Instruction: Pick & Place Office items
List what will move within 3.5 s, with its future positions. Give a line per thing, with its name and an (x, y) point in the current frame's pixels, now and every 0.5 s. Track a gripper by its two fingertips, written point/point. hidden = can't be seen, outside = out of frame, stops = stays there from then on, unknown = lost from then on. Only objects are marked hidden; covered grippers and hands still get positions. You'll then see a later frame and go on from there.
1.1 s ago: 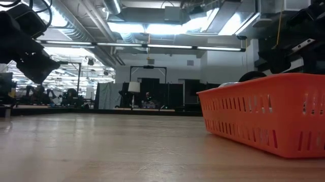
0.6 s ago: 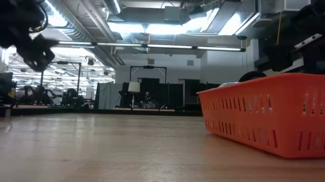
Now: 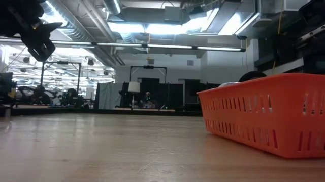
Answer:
robot's left gripper: (62, 24)/(47, 1) (61, 24)/(47, 2) (60, 39)/(44, 18) (59, 45)/(44, 25) stops
robot's right gripper: (319, 2)/(271, 34) (319, 2)/(271, 34) outside/(274, 32) outside/(282, 28) stops

